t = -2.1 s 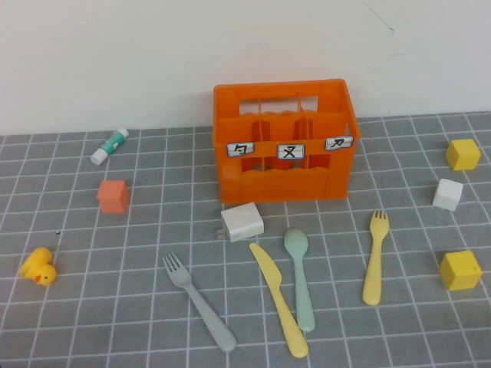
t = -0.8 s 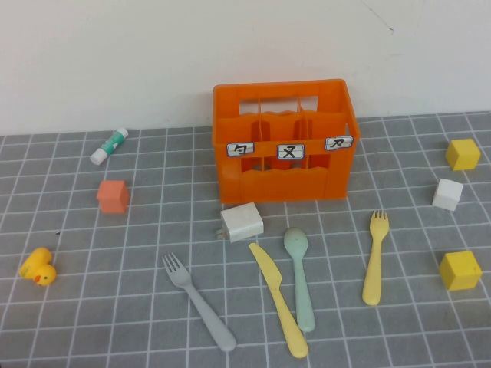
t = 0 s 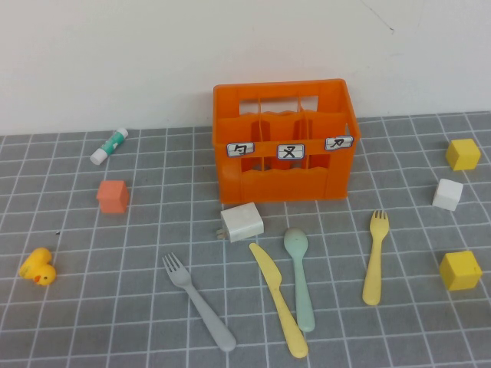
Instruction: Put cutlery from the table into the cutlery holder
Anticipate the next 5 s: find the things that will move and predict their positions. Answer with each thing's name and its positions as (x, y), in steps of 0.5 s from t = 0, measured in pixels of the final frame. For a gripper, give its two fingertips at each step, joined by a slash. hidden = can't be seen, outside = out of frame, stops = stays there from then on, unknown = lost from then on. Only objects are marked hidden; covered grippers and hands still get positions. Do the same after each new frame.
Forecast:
gray fork: (199, 302) (199, 302) (199, 302) (199, 302) (199, 302) (199, 302) (199, 302) (199, 302) (198, 303) (197, 304) (191, 309)
robot's left gripper: outside outside outside outside (35, 339)/(35, 339) (92, 325)/(92, 325) (148, 294)/(148, 294) (195, 331)/(195, 331) (185, 299)/(216, 302) (192, 301)/(224, 305) (183, 295)/(209, 300)

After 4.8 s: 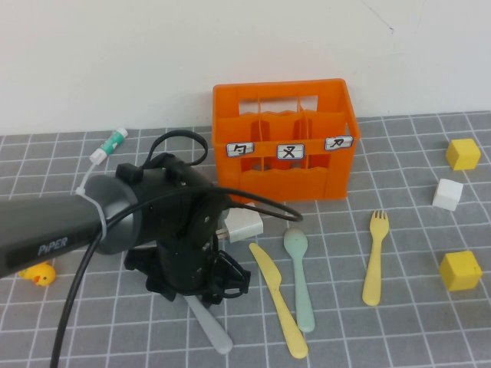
gray fork: (196, 304) (182, 316) (176, 322) (184, 300) (198, 261) (213, 223) (261, 120) (309, 48) (287, 53) (278, 87) (288, 114)
robot's left gripper: (185, 296)/(215, 302) (177, 304)/(200, 307) (167, 306)/(189, 310) (180, 313)/(188, 315) (202, 292)/(210, 294) (212, 237)/(220, 238) (277, 86)/(286, 86) (317, 56)/(325, 57) (302, 50)/(310, 51) (293, 87)/(300, 87) (286, 101)/(307, 103)

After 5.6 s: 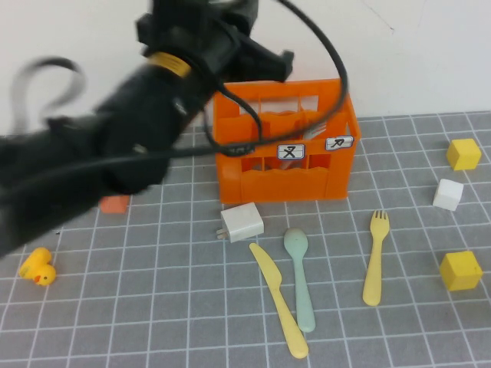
yellow knife: (279, 301) (279, 301) (279, 301) (279, 301) (279, 301) (271, 303) (250, 308) (232, 312) (233, 312) (235, 314) (239, 312)
robot's left gripper: (270, 14)/(272, 14) (311, 179)/(311, 179) (316, 292)/(316, 292) (267, 273)/(268, 273) (264, 294)/(296, 299) (258, 296)/(286, 304) (220, 296)/(247, 306) (231, 272)/(262, 277) (222, 325)/(253, 324) (228, 329)/(258, 327) (228, 314)/(256, 322)

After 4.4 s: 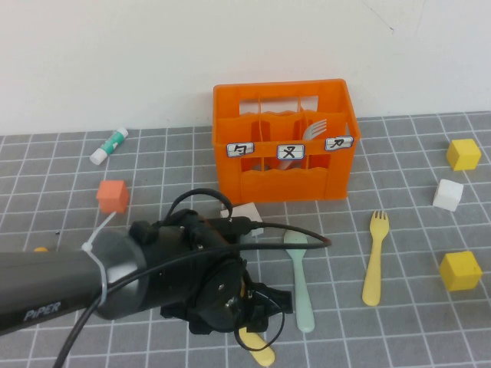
yellow knife: (234, 314) (239, 313) (238, 311) (225, 319) (218, 321) (232, 258) (274, 141) (265, 53) (262, 44) (297, 44) (327, 41)
robot's left gripper: (229, 329)/(259, 327) (227, 320)/(256, 326) (231, 306)/(258, 313) (221, 331)/(236, 333) (221, 333)/(229, 335) (224, 282)/(232, 283) (304, 152)/(312, 154) (250, 51)/(257, 51) (276, 47)/(282, 47) (306, 34)/(311, 35) (344, 48)/(350, 48)

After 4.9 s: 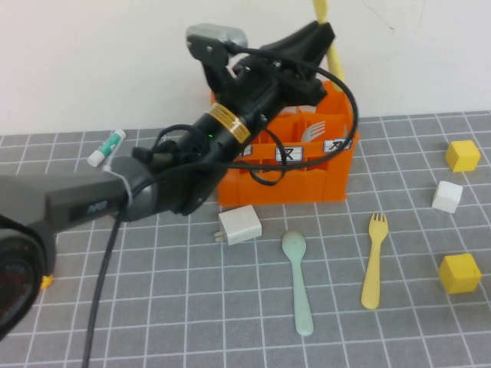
yellow knife: (326, 32) (330, 63) (335, 98) (340, 132) stops
robot's left gripper: (338, 34)/(343, 34) (340, 76)/(345, 77) (335, 98)/(357, 106) (310, 5)/(327, 11) (118, 37)/(118, 37) (67, 186)/(67, 186) (15, 318)/(15, 318) outside outside stops
robot's right gripper: outside outside outside outside outside outside (393, 274)/(393, 274) (311, 287)/(316, 282) (291, 266)/(309, 256) (286, 276)/(306, 267) (294, 283)/(300, 278)

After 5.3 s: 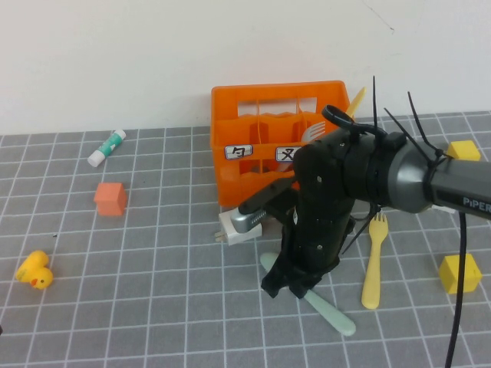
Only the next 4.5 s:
mint green spoon: (306, 293) (271, 199) (221, 80) (213, 76) (214, 102) (225, 138) (228, 146) stops
robot's left gripper: outside outside outside outside outside outside (27, 322)/(27, 322) (67, 320)/(67, 320) stops
robot's right gripper: (294, 287)/(300, 282) (266, 201)/(273, 195) (215, 78)/(223, 73) (197, 61)/(204, 56) (210, 103)/(216, 98) (212, 107)/(237, 88) (331, 49)/(332, 49) (400, 190)/(402, 189) (375, 243)/(393, 239) (355, 246)/(381, 241)

